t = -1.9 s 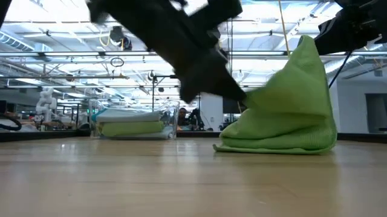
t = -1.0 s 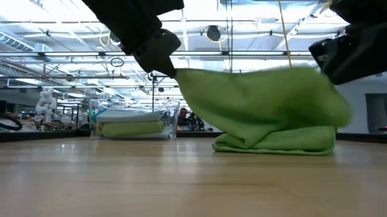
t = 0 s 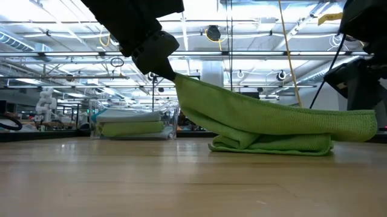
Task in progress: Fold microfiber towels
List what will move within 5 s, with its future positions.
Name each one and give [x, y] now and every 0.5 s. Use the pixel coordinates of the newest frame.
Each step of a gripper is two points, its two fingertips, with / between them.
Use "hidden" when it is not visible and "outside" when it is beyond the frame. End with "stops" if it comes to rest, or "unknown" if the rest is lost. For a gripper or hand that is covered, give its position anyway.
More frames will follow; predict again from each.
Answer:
green microfiber towel: [273, 124] [273, 124] [272, 126] [270, 129] [270, 131] [271, 131] [271, 131] [271, 129] [267, 109] [249, 66] [226, 50]
robot's left gripper: [174, 77]/[174, 77] [174, 78]/[174, 78] [174, 79]/[174, 80] [173, 89]/[173, 89] [169, 106]/[169, 112] [165, 96]/[162, 106] [177, 107]/[170, 125] [174, 119]/[174, 120] [177, 67]/[177, 67] outside outside
robot's right gripper: outside/[354, 115] [378, 117]/[341, 125] [367, 131]/[364, 131] [332, 109]/[332, 109] [323, 110]/[323, 110] [322, 110]/[322, 110] [323, 111]/[322, 111] [322, 110]/[322, 110] [310, 56]/[309, 57] outside outside

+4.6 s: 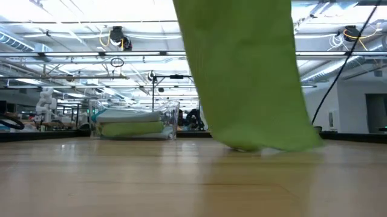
green microfiber towel: [245, 57] [221, 48] [245, 69] [223, 84] [223, 104] [240, 103] [245, 105] [245, 109] [245, 112] [243, 118] [244, 122]
robot's left gripper: outside outside outside outside [148, 34]/[148, 34] [151, 48]/[151, 48] [156, 72]/[156, 72] [155, 72]/[155, 72] [169, 64]/[170, 64] [169, 80]/[170, 80] [168, 91]/[168, 91]
robot's right gripper: outside outside outside outside [272, 28]/[272, 28] [278, 33]/[278, 33] [284, 40]/[284, 40] [296, 83]/[296, 83] [296, 62]/[296, 62] [293, 76]/[293, 76] [310, 96]/[310, 96]

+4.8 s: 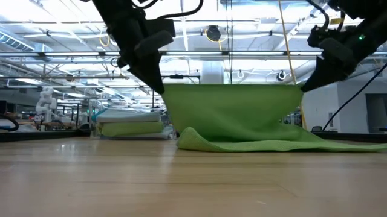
green microfiber towel: [242, 122] [248, 122] [245, 120] [242, 118] [249, 124] [258, 132] [263, 137] [263, 137] [261, 136] [257, 134] [253, 133]
robot's left gripper: [160, 93]/[161, 93] [166, 88]/[166, 88] [151, 35]/[151, 35] [171, 68]/[171, 68] [169, 70]/[169, 70] [156, 86]/[156, 86] [165, 101]/[166, 101] [179, 113]/[181, 114] [188, 125]/[189, 127] [185, 133]/[186, 135] [185, 135]/[185, 135]
robot's right gripper: [303, 89]/[303, 89] [325, 101]/[325, 101] [302, 51]/[302, 51] [292, 77]/[292, 77] [299, 87]/[299, 87] [314, 107]/[314, 108] [312, 106]/[312, 106] [308, 104]/[308, 104] stops

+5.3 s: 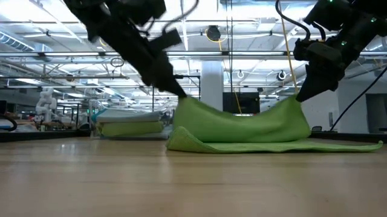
green microfiber towel: [251, 131] [248, 129] [247, 127] [250, 128] [251, 128] [253, 129] [255, 128] [256, 127] [257, 128] [257, 130] [259, 137]
robot's left gripper: [187, 98]/[187, 98] [172, 82]/[172, 82] [177, 96]/[177, 96] [178, 95]/[178, 95] [177, 94]/[177, 94] [177, 102]/[177, 102] [181, 94]/[181, 94] [179, 96]/[179, 96] [175, 98]/[175, 98] stops
robot's right gripper: [298, 100]/[298, 100] [295, 97]/[295, 97] [290, 93]/[290, 93] [304, 97]/[304, 97] [316, 108]/[316, 108] [317, 106]/[317, 106] [324, 105]/[324, 105] [333, 105]/[333, 105] [336, 107]/[335, 107] [338, 109]/[338, 109] [339, 108]/[338, 111]

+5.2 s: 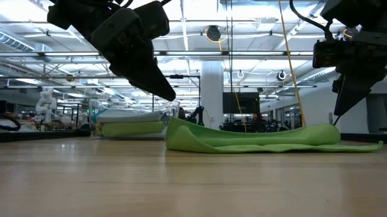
green microfiber towel: [260, 140] [260, 140] [260, 140] [264, 139] [265, 140] [267, 142] [269, 143] [269, 144] [267, 145] [262, 145] [258, 145]
robot's left gripper: [174, 99]/[174, 97] [177, 98]/[180, 97] [179, 93]/[183, 91] [177, 90]/[181, 88] [176, 89]/[180, 86] [181, 82]/[186, 78] [199, 122]/[205, 121] [196, 142]/[199, 142] [182, 150]/[184, 149] [195, 83]/[199, 80] [160, 139]/[164, 143]
robot's right gripper: [341, 107]/[338, 113] [303, 98]/[305, 102] [300, 122]/[301, 123] [325, 122]/[325, 122] [341, 125]/[341, 125] [360, 151]/[360, 151] [348, 125]/[348, 125] [294, 89]/[294, 89] [276, 108]/[276, 108] [284, 148]/[284, 148] [287, 157]/[287, 157]

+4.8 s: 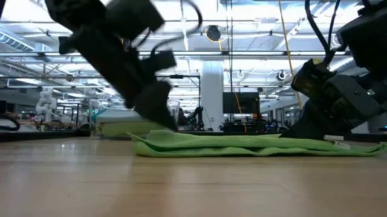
green microfiber towel: [257, 145] [260, 146] [262, 146] [217, 146] [160, 144] [148, 144] [148, 144] [148, 144] [148, 143] [151, 140] [157, 134]
robot's left gripper: [173, 126]/[178, 129] [163, 123]/[167, 126] [183, 122]/[187, 121] [131, 154]/[129, 158] [138, 73]/[136, 70] [191, 66]/[188, 64] [220, 130]/[227, 144] [218, 163]/[221, 174] [205, 172]/[205, 173] [211, 118]/[211, 118] [214, 104]/[214, 104]
robot's right gripper: [286, 158]/[286, 158] [288, 157]/[288, 157] [265, 116]/[265, 116] [242, 132]/[242, 132] [228, 104]/[228, 104] [259, 124]/[259, 124] [290, 119]/[290, 119] [317, 112]/[317, 112] [332, 106]/[331, 106] [295, 95]/[290, 96] [222, 135]/[212, 125]

